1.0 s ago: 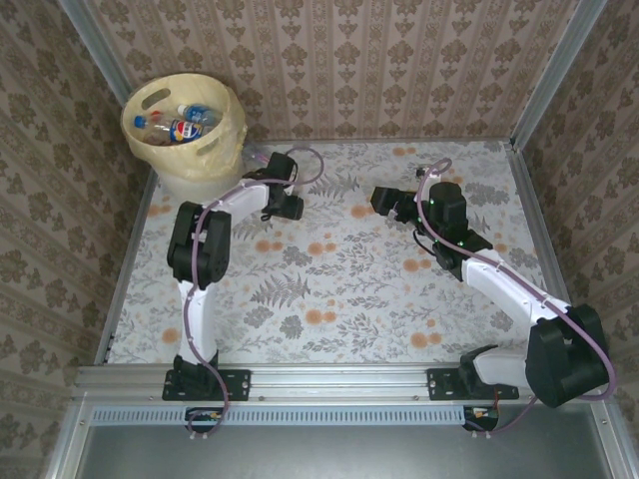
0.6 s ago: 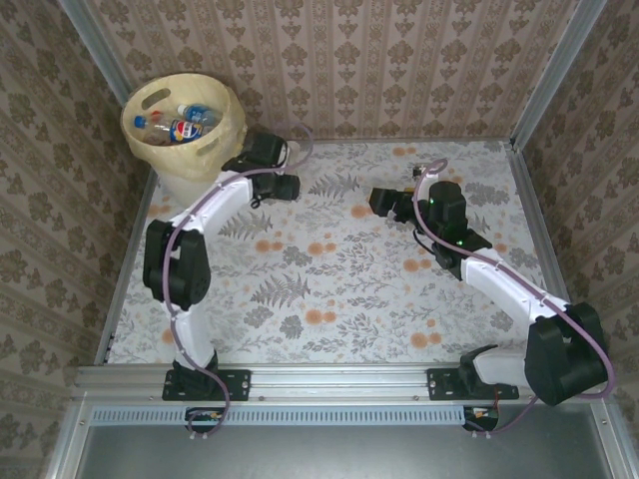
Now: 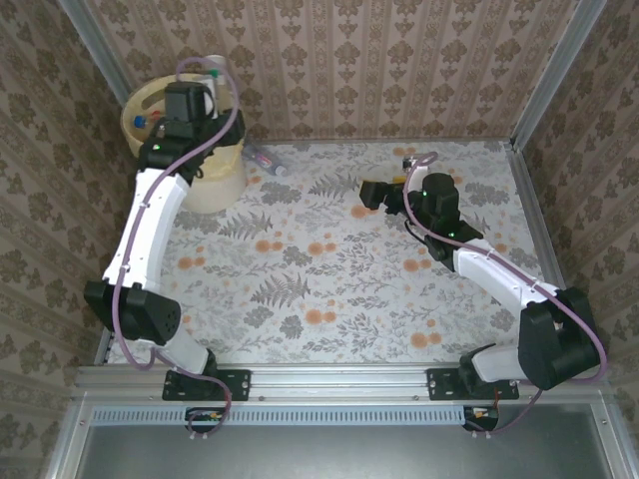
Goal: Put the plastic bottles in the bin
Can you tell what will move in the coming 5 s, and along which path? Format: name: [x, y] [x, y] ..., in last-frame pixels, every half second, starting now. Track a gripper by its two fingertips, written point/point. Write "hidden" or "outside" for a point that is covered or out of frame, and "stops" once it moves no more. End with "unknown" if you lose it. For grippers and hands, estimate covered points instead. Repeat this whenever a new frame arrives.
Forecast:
clear bottle with beige label: [217, 85] [200, 110] [190, 126] hidden hidden [205, 117] stops
robot's left gripper: [214, 123]/[236, 120] [158, 104]/[180, 96] [163, 114]/[197, 101] [186, 111]/[220, 99] [252, 116]/[288, 114] [277, 128]/[315, 128] [288, 142]/[322, 140] [281, 146]/[312, 142] [264, 163]/[293, 155] [262, 173]/[289, 164] [265, 172]/[280, 167]
robot's right gripper: [363, 182]/[393, 179] [360, 184]/[389, 181] [358, 190]/[387, 186] [357, 191]/[386, 187] [358, 193]/[388, 190] [372, 200]/[403, 200] [392, 210]/[424, 214] [402, 215]/[435, 223] stops

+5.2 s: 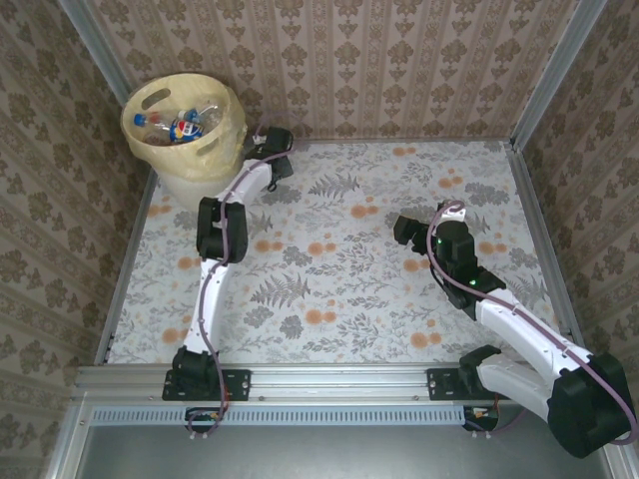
clear bottle with purple label: hidden [260, 156] [275, 130] [229, 98] [178, 90] [173, 93] [179, 100] [185, 107] stops
robot's left gripper: [266, 174]/[280, 169] [278, 179]/[294, 177] [280, 164]/[298, 167] [222, 125]/[240, 124] [182, 113]/[197, 106] [168, 117]/[191, 99] [162, 107]/[189, 89] [190, 117]/[227, 110] [161, 201]/[197, 184] [152, 239]/[187, 225] [168, 228]/[204, 222]
robot's right gripper: [404, 218]/[437, 225] [403, 217]/[436, 225] [395, 217]/[428, 223] [388, 203]/[420, 206] [385, 205]/[417, 207] [387, 206]/[420, 208] [387, 206]/[420, 208] [396, 207]/[430, 211] [426, 213]/[464, 220] [442, 222]/[478, 228] [431, 224]/[466, 226]

